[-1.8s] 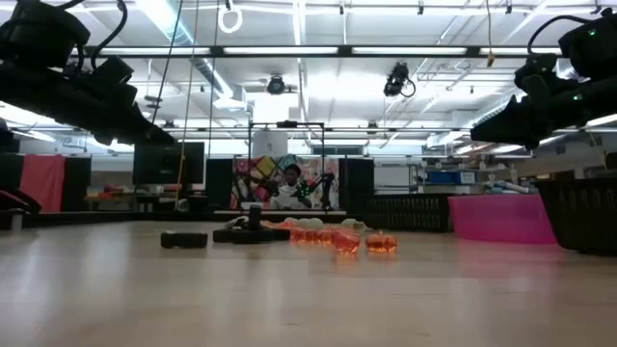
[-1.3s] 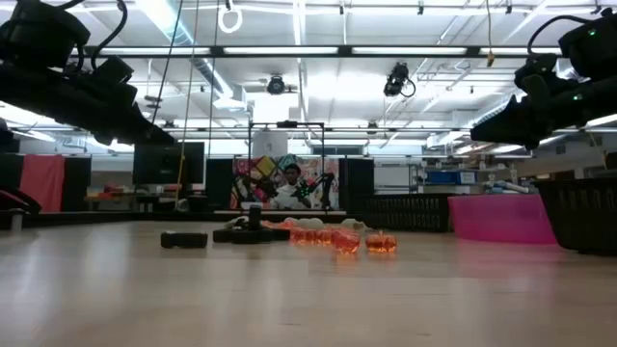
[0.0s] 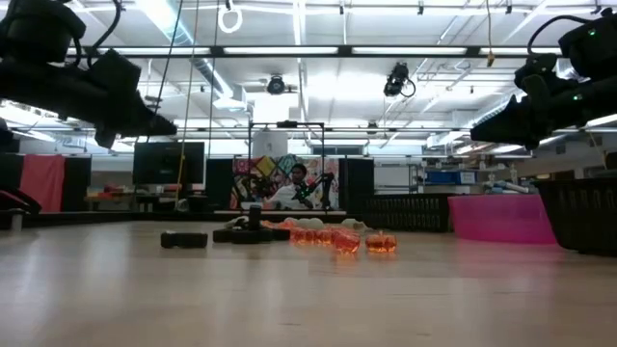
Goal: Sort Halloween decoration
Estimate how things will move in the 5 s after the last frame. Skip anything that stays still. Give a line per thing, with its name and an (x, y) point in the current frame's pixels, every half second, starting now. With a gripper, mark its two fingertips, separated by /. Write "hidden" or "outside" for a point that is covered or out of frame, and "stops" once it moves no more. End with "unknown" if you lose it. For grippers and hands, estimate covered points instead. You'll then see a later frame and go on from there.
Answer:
robot's left gripper: (177, 125)/(177, 124) (180, 104)/(180, 104) (177, 66)/(177, 66) (179, 33)/(179, 33) (194, 68)/(195, 65) (190, 100)/(194, 83) (187, 121)/(191, 108) (189, 128)/(193, 116) stops
robot's right gripper: (470, 133)/(471, 137) (469, 129)/(472, 132) (471, 81)/(473, 90) (451, 45)/(449, 57) (357, 55)/(361, 65) (314, 79)/(319, 87) (316, 112)/(319, 116) (336, 166)/(329, 169) (350, 208)/(343, 207) (357, 229)/(349, 224) (355, 236)/(350, 233)

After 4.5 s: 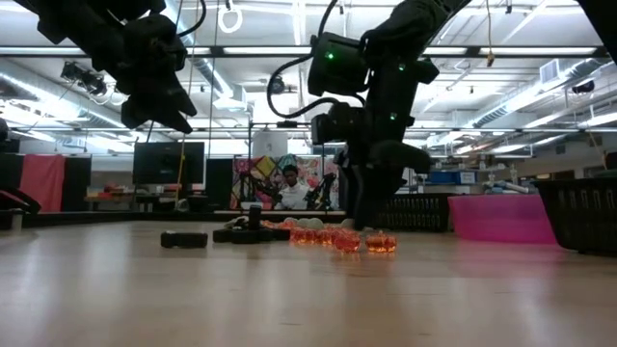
white ghost figurine: (355, 226) (355, 227) (348, 224) (338, 210) (344, 173) (350, 137) (372, 135) hidden hidden hidden hidden
robot's right gripper: (357, 229)/(349, 224) (355, 236)/(350, 233) (352, 235)/(350, 233) (335, 215)/(334, 213) (329, 190)/(329, 189) (334, 134)/(335, 135) (379, 134)/(380, 135) (401, 188)/(402, 188) (410, 201)/(412, 201) (380, 159)/(383, 162) (344, 133)/(349, 140)

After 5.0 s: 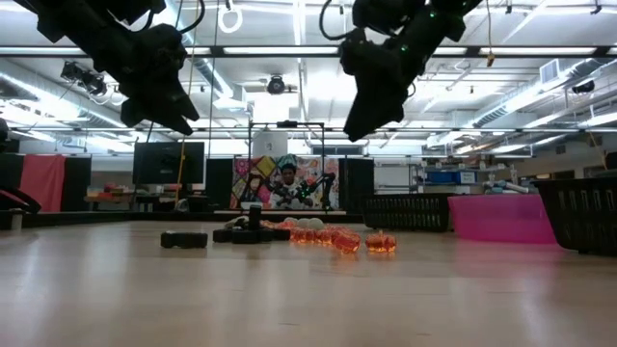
white ghost figurine: (306, 224) (306, 224) (306, 224) (313, 224) (325, 225) (340, 225) (353, 226) stops
robot's right gripper: (344, 133)/(349, 140) (309, 164)/(313, 168) (284, 203)/(290, 203) (280, 227)/(286, 222) (293, 232)/(296, 229) (308, 230)/(310, 227) (310, 235)/(310, 232) (314, 230)/(314, 228) (335, 183)/(335, 182) (383, 176)/(386, 176) (393, 204)/(400, 205)

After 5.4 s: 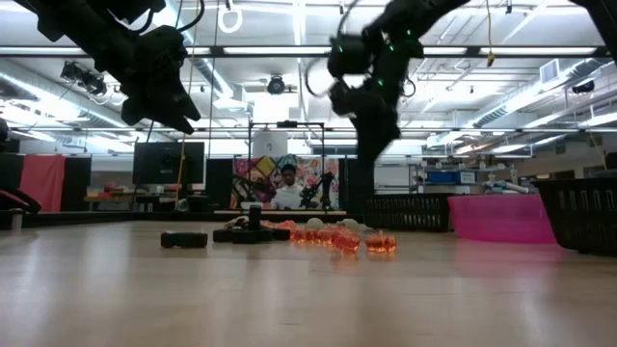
white ghost figurine: (353, 226) (353, 226) (353, 226) (355, 226) (358, 227) (356, 211) (366, 179) (381, 163) hidden hidden hidden
robot's right gripper: (355, 162)/(360, 166) (303, 155)/(308, 164) (334, 207)/(334, 208) (346, 235)/(343, 232) (349, 239)/(346, 236) (342, 223)/(340, 222) (362, 183)/(360, 182) (376, 171)/(377, 172) (382, 197)/(385, 198) (360, 165)/(362, 169) (308, 140)/(301, 149)

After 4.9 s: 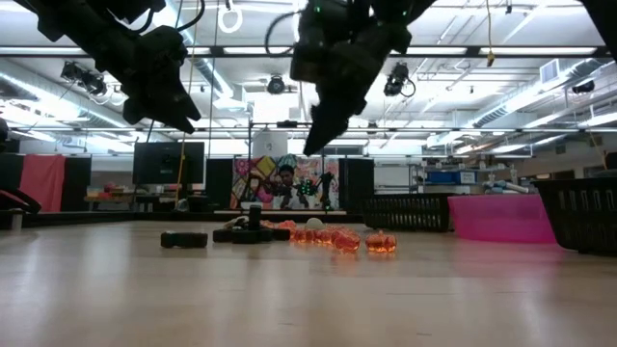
white ghost figurine: (314, 225) (314, 225) (314, 225) hidden hidden hidden (361, 162) (390, 168) hidden hidden hidden
robot's right gripper: (309, 141)/(305, 150) (312, 181)/(305, 184) (303, 218)/(297, 214) (317, 235)/(309, 230) (316, 235)/(312, 232) (298, 196)/(296, 194) (364, 167)/(364, 166) (384, 176)/(386, 176) (410, 208)/(412, 209) (404, 211)/(407, 212) (395, 198)/(400, 200)

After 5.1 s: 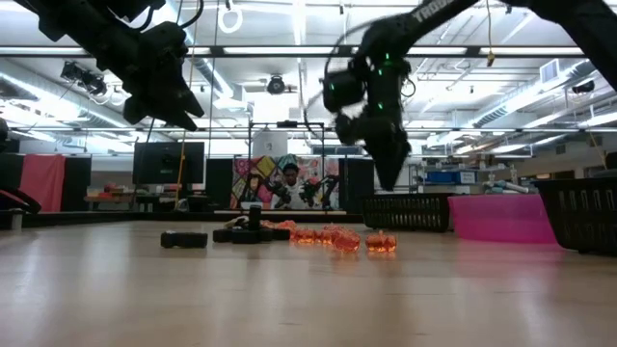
small orange translucent pumpkin: (334, 231) (334, 231) (334, 231) (334, 231) (334, 231) (334, 231) (334, 231) (335, 221) (336, 204) (427, 190) (499, 188)
robot's left gripper: (195, 126)/(201, 117) (207, 107)/(211, 91) (209, 102)/(213, 85) (174, 100)/(174, 83) (168, 91)/(167, 76) (170, 94)/(169, 81) (170, 95)/(170, 81) (171, 96)/(172, 83) (171, 96)/(172, 83) (169, 98)/(170, 86) (164, 104)/(165, 93)
robot's right gripper: (383, 186)/(388, 188) (288, 134)/(297, 141) (261, 107)/(271, 119) (250, 136)/(261, 146) (304, 177)/(312, 180) (328, 220)/(332, 218) (331, 235)/(333, 231) (329, 233)/(330, 230) (337, 198)/(338, 199) (457, 148)/(453, 153) (520, 190)/(511, 191)

